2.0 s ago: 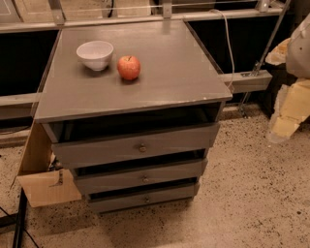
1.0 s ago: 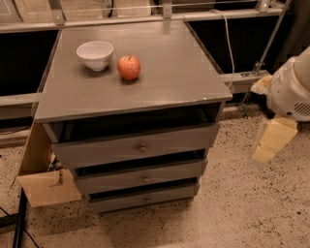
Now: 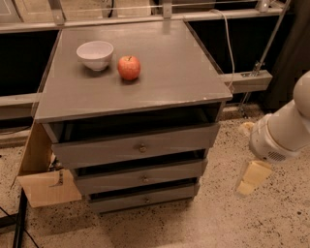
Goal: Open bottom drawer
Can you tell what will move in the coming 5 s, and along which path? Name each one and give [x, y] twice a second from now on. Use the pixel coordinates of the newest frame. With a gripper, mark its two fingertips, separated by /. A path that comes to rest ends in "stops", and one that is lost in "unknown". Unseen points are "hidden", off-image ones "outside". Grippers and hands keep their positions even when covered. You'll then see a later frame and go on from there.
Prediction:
robot gripper with yellow fingers: [241, 128]/[240, 194] [237, 141]/[235, 203] [235, 149]/[235, 208] [229, 159]/[231, 216] [216, 169]/[224, 224] [211, 177]/[218, 229] [208, 182]/[214, 233] [205, 184]/[212, 233] [199, 185]/[207, 232] [195, 189]/[204, 232] [194, 189]/[203, 232]

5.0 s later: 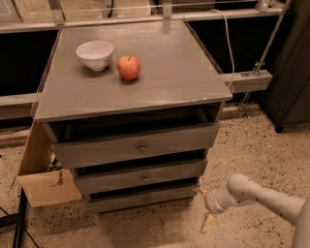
robot gripper with yellow fingers: [194, 189]/[203, 232] [194, 189]/[203, 232] [192, 191]/[201, 232] [185, 191]/[196, 230] [181, 190]/[193, 229] [180, 189]/[191, 227] [178, 188]/[189, 225] [177, 186]/[187, 222] [176, 182]/[185, 218] [175, 180]/[183, 216] [175, 180]/[182, 215]

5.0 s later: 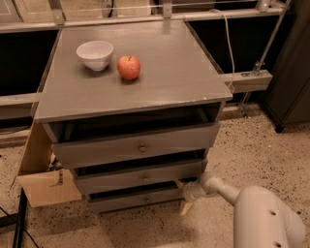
gray bottom drawer: [143, 196] [143, 196] [143, 196] [143, 196] [143, 196] [143, 196] [143, 196] [143, 198] [144, 200] [144, 204] [144, 206]
robot gripper with yellow fingers: [175, 180]/[182, 215] [175, 181]/[182, 215] [176, 181]/[183, 216] [176, 181]/[183, 216] [176, 181]/[183, 217] [177, 181]/[184, 217] [177, 182]/[184, 217] [179, 184]/[186, 221] [182, 186]/[188, 223] [185, 193]/[192, 230] [187, 198]/[194, 235]

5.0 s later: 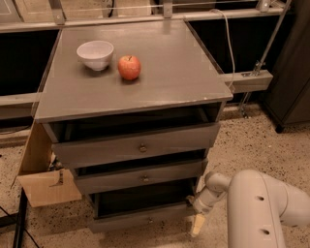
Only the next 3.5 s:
gray bottom drawer: [144, 206] [145, 208] [145, 209] [145, 211] stops
robot gripper with yellow fingers: [187, 198]/[194, 235] [189, 200]/[196, 237] [190, 202]/[197, 239] [191, 204]/[199, 240] [191, 206]/[200, 241] [188, 207]/[198, 242] [185, 207]/[195, 243] [184, 209]/[194, 245]

